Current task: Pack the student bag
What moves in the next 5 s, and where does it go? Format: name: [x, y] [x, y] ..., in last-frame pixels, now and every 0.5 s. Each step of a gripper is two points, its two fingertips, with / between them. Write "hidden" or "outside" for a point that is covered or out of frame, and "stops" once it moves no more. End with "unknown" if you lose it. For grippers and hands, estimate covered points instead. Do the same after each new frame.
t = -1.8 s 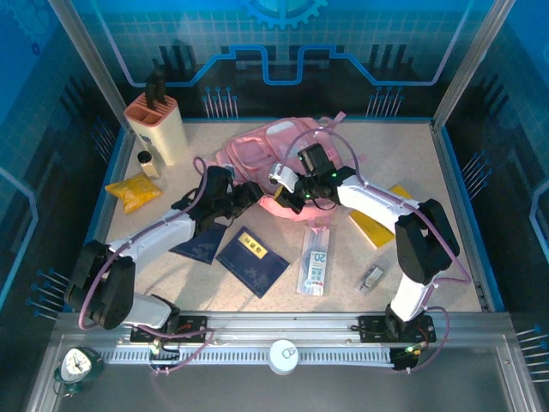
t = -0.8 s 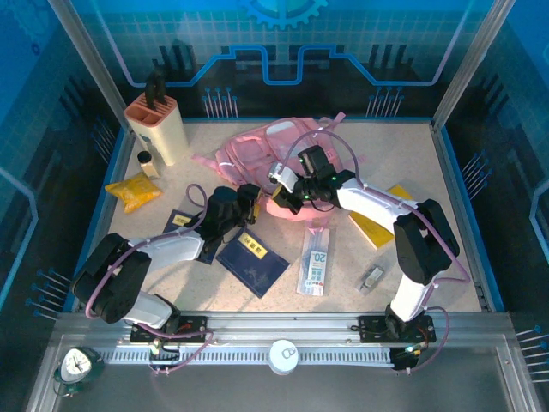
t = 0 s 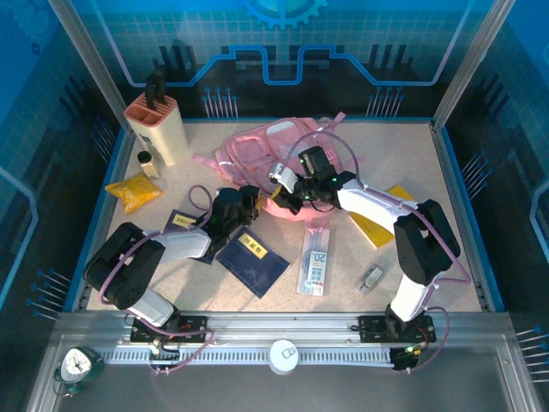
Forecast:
pink backpack: [281, 168] [281, 168] [281, 168] [280, 169] [279, 171] [279, 174] [284, 179] [283, 174] [283, 169] stops
clear plastic stationery pack: [314, 260] [314, 260] [314, 260] [314, 260] [314, 260] [314, 260] [314, 260] [314, 255] [314, 251] stops
robot's left gripper: [258, 198]/[258, 190] [254, 194]/[254, 191] [253, 192]/[253, 191] [249, 185]/[249, 184] [217, 174]/[217, 174] [229, 182]/[236, 170] [239, 197]/[255, 186] [252, 203]/[269, 195] [275, 216]/[289, 210] [273, 194]/[288, 192] [276, 211]/[287, 210]
robot's right gripper: [273, 199]/[273, 199] [273, 201]/[273, 200] [273, 201]/[273, 200] [270, 199]/[271, 199] [272, 205]/[272, 204] [272, 202]/[272, 202] [279, 218]/[284, 202] [302, 229]/[330, 233] [319, 189]/[342, 200] [305, 205]/[322, 217] [310, 208]/[318, 214]

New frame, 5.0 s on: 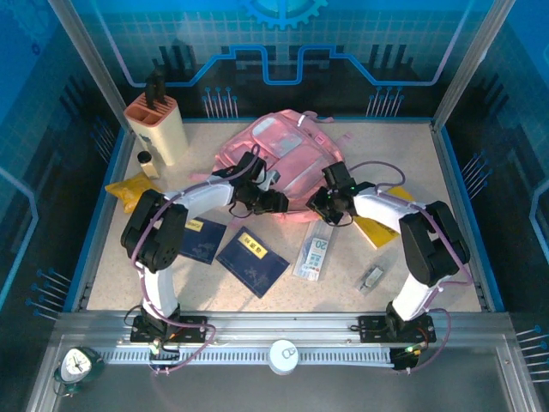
robot's left gripper: [276, 211]/[287, 210] [277, 218]/[287, 218] [276, 215]/[285, 217] [281, 209]/[290, 211] [286, 209]/[290, 211] [286, 209]/[287, 210] [279, 205]/[280, 205] [264, 206]/[265, 206] [283, 211]/[294, 209] [290, 208]/[297, 202] [294, 204]/[299, 198]
robot's right gripper: [311, 208]/[318, 214] [311, 204]/[320, 210] [309, 203]/[318, 211] [312, 203]/[318, 208] [313, 203]/[317, 206] [315, 203]/[315, 203] [315, 200]/[315, 201] [324, 197]/[325, 197] stops

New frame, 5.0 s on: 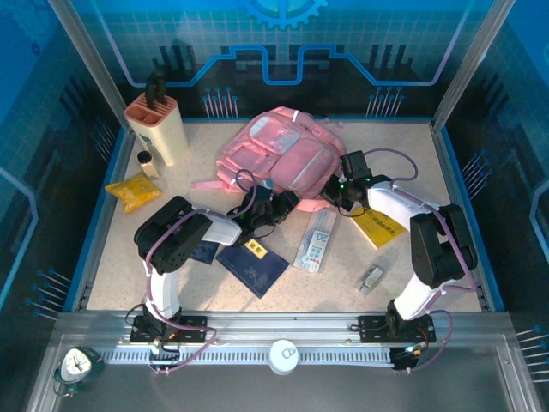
pink backpack: [281, 160] [281, 160] [280, 160] [278, 160] [277, 160] [276, 164] [276, 168] stops
robot's left gripper: [294, 204]/[299, 198] [297, 198]/[297, 198] [292, 200]/[292, 200] [284, 197]/[284, 197] [281, 195]/[281, 195] [250, 197]/[250, 197] [236, 189]/[242, 186] [265, 203]/[277, 200] [318, 223]/[330, 222] [350, 208]/[364, 207] [351, 215]/[362, 215]
robot's right gripper: [323, 196]/[324, 196] [323, 195]/[324, 196] [323, 193]/[323, 194] [317, 191]/[317, 192] [316, 190]/[317, 190] [328, 190]/[328, 191] [294, 203]/[302, 207] [335, 195]/[358, 206] [376, 214]/[400, 234] [384, 216]/[403, 239] [379, 215]/[395, 235]

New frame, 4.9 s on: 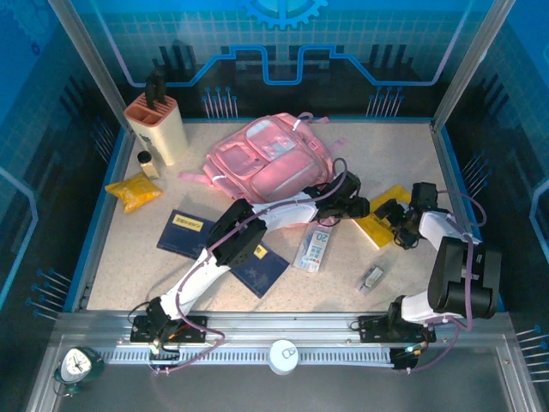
yellow book: [388, 216] [373, 217] [363, 218] [361, 217] [360, 216] [366, 207] [346, 192] [320, 178] [318, 181] stops
robot's left gripper: [353, 212]/[365, 211] [338, 241]/[350, 242] [341, 225]/[351, 224] [336, 224]/[343, 223] [335, 224]/[343, 223] [324, 215]/[339, 212] [290, 194]/[306, 180] [297, 184]/[302, 177] [297, 183]/[302, 177] [298, 191]/[305, 183] [296, 188]/[301, 182]
robot's right gripper: [379, 216]/[395, 237] [373, 208]/[390, 226] [369, 217]/[386, 233] [368, 219]/[381, 231] [371, 222]/[372, 223] [373, 211]/[374, 211] [353, 190]/[353, 190] [334, 186]/[335, 186] [332, 186]/[333, 187] [330, 186]/[331, 186] [332, 193]/[332, 193]

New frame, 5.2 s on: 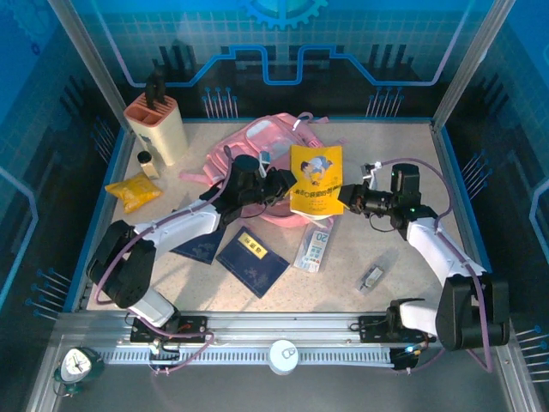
yellow book: [317, 182] [326, 172] [330, 165] [334, 171] [349, 179] [356, 181] [363, 184] [331, 185] [296, 185] [269, 167] [270, 168]
robot's left gripper: [296, 183]/[299, 180] [305, 168]/[306, 167] [309, 161]/[310, 160] [303, 173]/[305, 171] [292, 180]/[310, 185] [292, 187]/[308, 198] [293, 184]/[295, 186] [270, 147]/[271, 148] [268, 141]/[269, 141] [265, 136]/[265, 137] [264, 136]/[264, 136]
robot's right gripper: [332, 195]/[332, 195] [330, 193]/[341, 206] [334, 176]/[337, 189] [335, 190]/[336, 191] [359, 199]/[361, 200] [366, 202]/[368, 204] [366, 202]/[368, 204] [339, 206]/[341, 208] [303, 201]/[305, 202] [274, 178]/[277, 181] [283, 195]/[292, 197]

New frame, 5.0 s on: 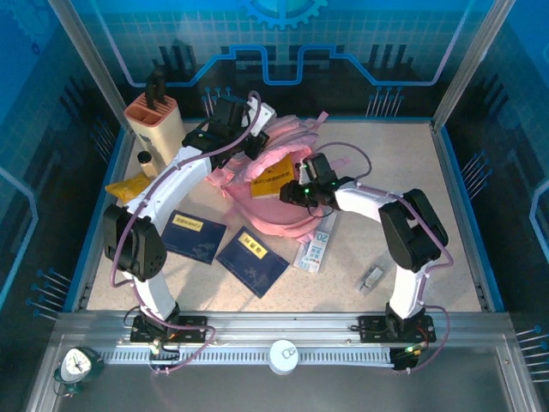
dark blue book with yellow label: [252, 262] [252, 262] [252, 262] [252, 262] [252, 262] [250, 265] [250, 265] [250, 266] [249, 266] [252, 249] [250, 231]
robot's left gripper: [264, 136]/[265, 136] [263, 135]/[263, 136] [259, 141]/[270, 147] [232, 224]/[246, 219] [223, 267]/[235, 259] [225, 271]/[235, 265] [226, 271]/[234, 266] [226, 271]/[234, 266] [226, 271]/[235, 266] [218, 252]/[234, 241] [230, 235]/[244, 224]
robot's right gripper: [282, 197]/[289, 198] [292, 181]/[295, 181] [304, 192]/[316, 191] [284, 244]/[299, 238] [268, 263]/[284, 256] [266, 267]/[282, 261] [264, 272]/[277, 266] [262, 266]/[271, 263] [268, 266]/[269, 266] [263, 255]/[263, 255] [270, 225]/[270, 225]

